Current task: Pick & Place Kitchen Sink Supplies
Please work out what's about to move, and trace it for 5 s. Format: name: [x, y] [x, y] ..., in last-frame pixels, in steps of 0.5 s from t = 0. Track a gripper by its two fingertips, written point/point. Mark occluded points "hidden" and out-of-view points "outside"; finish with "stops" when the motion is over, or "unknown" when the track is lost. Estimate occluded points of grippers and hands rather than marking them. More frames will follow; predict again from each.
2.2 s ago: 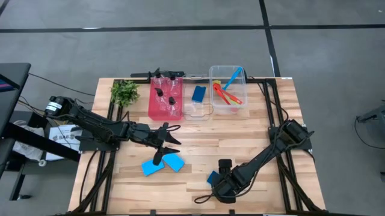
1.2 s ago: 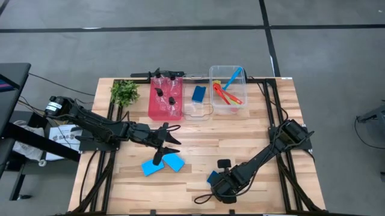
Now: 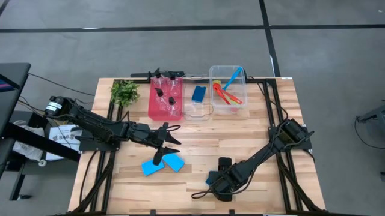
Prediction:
blue sponge: [215, 182] [214, 185] [212, 178] [209, 170] [204, 154] [199, 139] [195, 105] [195, 95] [194, 101] [194, 107] [194, 107]
right gripper: [219, 182]/[217, 187] [218, 184]/[216, 188] [216, 178]/[214, 182] [214, 170]/[211, 174] [208, 156]/[205, 160] [203, 141]/[200, 144] [199, 107]/[196, 110] [199, 96]/[195, 100] [200, 98]/[195, 103] [200, 102]/[195, 109] [197, 117]/[194, 124]

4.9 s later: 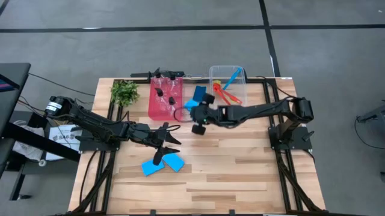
blue sponge: [173, 161] [173, 161] [173, 161] [173, 161] [173, 160] [172, 158] [172, 157] [172, 157] [177, 155] [185, 146] [191, 120]
blue dish brush: [230, 81] [230, 81] [230, 81] [230, 81] [229, 82] [228, 84] [227, 86] [226, 87] [225, 90] stops
left gripper: [182, 144]/[180, 151] [182, 145]/[180, 152] [178, 146]/[176, 153] [168, 150]/[166, 156] [161, 150]/[158, 157] [161, 148]/[158, 155] stops
right gripper: [198, 112]/[194, 119] [191, 136]/[192, 143] [186, 149]/[188, 156] [182, 156]/[184, 164] [180, 160]/[181, 168] [178, 159]/[178, 166] [177, 161]/[177, 165] [177, 161]/[177, 165] [182, 160]/[181, 164] [190, 152]/[188, 155] [193, 127]/[191, 128]

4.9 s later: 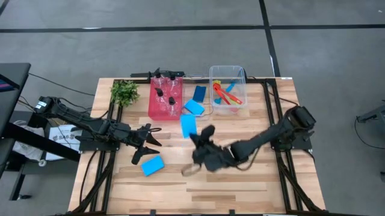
blue sponge: [189, 126] [197, 94] [198, 95] [198, 103] [199, 107] stops
left gripper: [162, 146]/[160, 152] [162, 146]/[160, 152] [162, 146]/[160, 152] [162, 146]/[160, 152] [162, 146]/[160, 152] [160, 152]/[156, 159] [154, 154]/[150, 160] [150, 152]/[146, 159] stops
right gripper: [192, 133]/[189, 135] [199, 101]/[195, 102] [199, 102]/[195, 104] [200, 102]/[195, 107] [196, 111]/[192, 118] [184, 128]/[183, 136] [174, 148]/[175, 156] [165, 164]/[166, 171] [162, 165]/[163, 171] [160, 162]/[162, 168] [159, 161]/[161, 166]

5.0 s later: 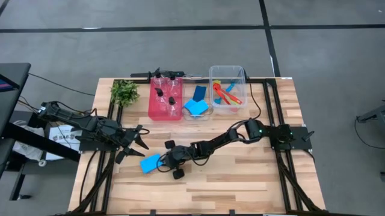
blue sponge: [152, 163] [154, 164] [164, 163] [173, 140] [186, 110] [196, 90] [199, 95] [202, 99] stops
left gripper: [149, 149]/[146, 156] [149, 149]/[146, 156] [150, 149]/[146, 156] [152, 147]/[149, 154] [155, 146]/[152, 153] [156, 146]/[153, 153] [156, 146]/[153, 153] [156, 146]/[153, 153] [156, 139]/[154, 147] [148, 131]/[146, 138] [146, 129]/[143, 137]
right gripper: [159, 161]/[161, 166] [163, 161]/[163, 165] [172, 160]/[173, 163] [183, 139]/[184, 143] [194, 111]/[193, 115] [201, 91]/[199, 96] [202, 94]/[200, 99] [204, 96]/[201, 103] [205, 102]/[203, 109] [224, 116]/[224, 125] [246, 122]/[248, 130]

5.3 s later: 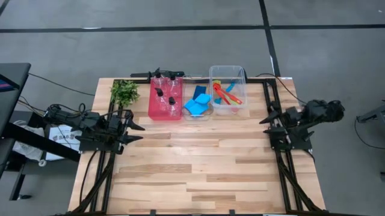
left gripper: [146, 130]/[143, 137] [146, 130]/[143, 138] [144, 133]/[141, 141] [146, 129]/[145, 136] [149, 125]/[148, 133] stops
right gripper: [259, 124]/[263, 132] [250, 130]/[253, 138] [242, 133]/[244, 141] stops

